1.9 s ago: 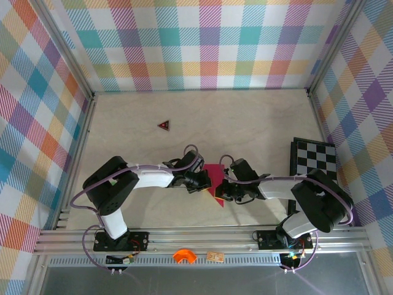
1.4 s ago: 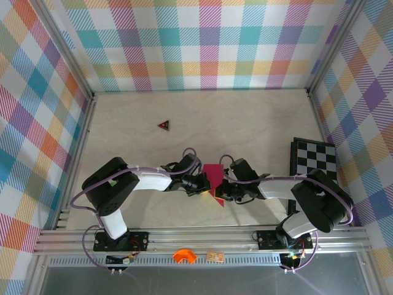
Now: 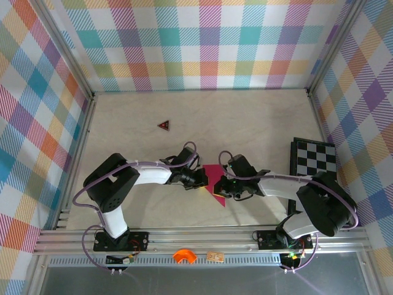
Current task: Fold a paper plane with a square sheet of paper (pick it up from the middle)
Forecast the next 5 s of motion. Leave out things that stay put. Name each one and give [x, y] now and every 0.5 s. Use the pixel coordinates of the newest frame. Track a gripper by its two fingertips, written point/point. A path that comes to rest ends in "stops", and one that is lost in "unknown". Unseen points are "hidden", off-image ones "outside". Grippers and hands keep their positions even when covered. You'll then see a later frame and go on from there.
folded red paper: [214, 181] [214, 181] [214, 181] [214, 181] [213, 180] [211, 179] [211, 179] [212, 179] [215, 179] [212, 178] [207, 176]
robot's left gripper: [207, 184]/[207, 184] [206, 184]/[207, 184] [207, 184]/[207, 184] [206, 184]/[207, 184] [200, 180]/[203, 179] [191, 177]/[199, 173] [197, 180]/[203, 176] [202, 178]/[207, 174] [208, 175]/[210, 173] [203, 172]/[203, 172] [200, 172]/[200, 172]
robot's right gripper: [214, 193]/[214, 193] [217, 201]/[217, 201] [221, 200]/[222, 200] [222, 204]/[223, 204] [225, 192]/[233, 194] [224, 190]/[232, 192] [223, 189]/[231, 191] [225, 186]/[232, 188] [227, 185]/[235, 187] [224, 189]/[229, 190] [216, 188]/[217, 188]

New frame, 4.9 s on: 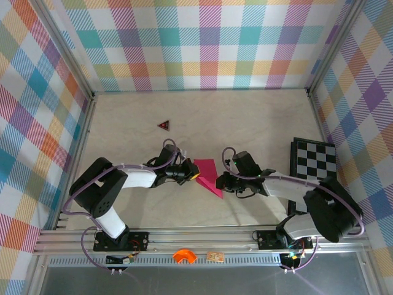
robot's left gripper: [200, 172]/[200, 172] [200, 173]/[203, 172] [198, 174]/[202, 171] [196, 173]/[200, 171] [197, 171]/[200, 170] [197, 168]/[197, 168] stops

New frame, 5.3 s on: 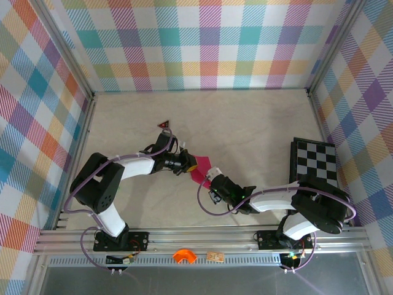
robot's left gripper: [196, 165]/[197, 164] [186, 164]/[192, 160] [176, 161]/[183, 157] [180, 159]/[183, 157] [195, 167]/[195, 167] [204, 172]/[204, 172] stops

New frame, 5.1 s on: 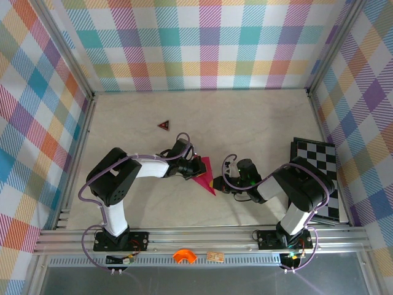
robot's right gripper: [211, 184]/[212, 184] [211, 184]/[211, 184] [211, 185]/[211, 185] [213, 188]/[213, 188] [212, 189]/[214, 190] [213, 191]/[215, 192] [214, 193]/[216, 193] [214, 182]/[214, 182] [203, 181]/[203, 181] [206, 188]/[206, 188] [208, 190]/[209, 190]

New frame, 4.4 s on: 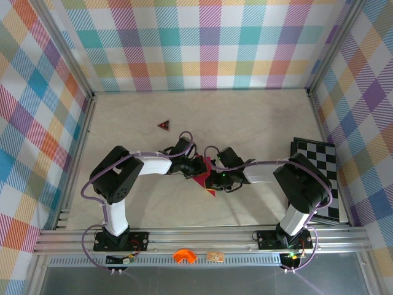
robot's left gripper: [206, 171]/[206, 171] [206, 171]/[206, 171] [206, 172]/[206, 172] [206, 172]/[206, 171] [206, 172]/[206, 172] [207, 171]/[207, 171] [207, 172]/[207, 172] [207, 171]/[207, 171] [204, 168]/[204, 168] [197, 162]/[197, 162] [189, 155]/[189, 155]
robot's right gripper: [206, 188]/[206, 188] [207, 189]/[207, 189] [213, 194]/[213, 194] [218, 199]/[219, 199] [206, 181]/[207, 181] [208, 184]/[208, 184] [211, 186]/[211, 186] [209, 182]/[210, 182] [212, 185]/[212, 185] stops

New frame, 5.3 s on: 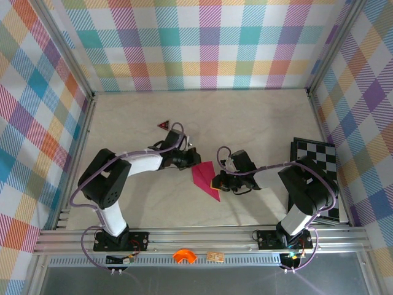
robot's left gripper: [200, 161]/[200, 161] [200, 167]/[200, 167] [200, 167]/[200, 167] [201, 167]/[201, 167] [201, 167]/[201, 167] [201, 167]/[201, 167] [201, 167]/[201, 167] [201, 166]/[201, 166] [211, 169]/[211, 169] [204, 171]/[204, 170] [193, 158]/[194, 158]
robot's right gripper: [212, 187]/[212, 187] [214, 187]/[214, 187] [203, 179]/[204, 179] [214, 194]/[214, 194] [212, 189]/[212, 189] [219, 201]/[219, 201] [217, 192]/[218, 192] [212, 188]/[212, 188] stops

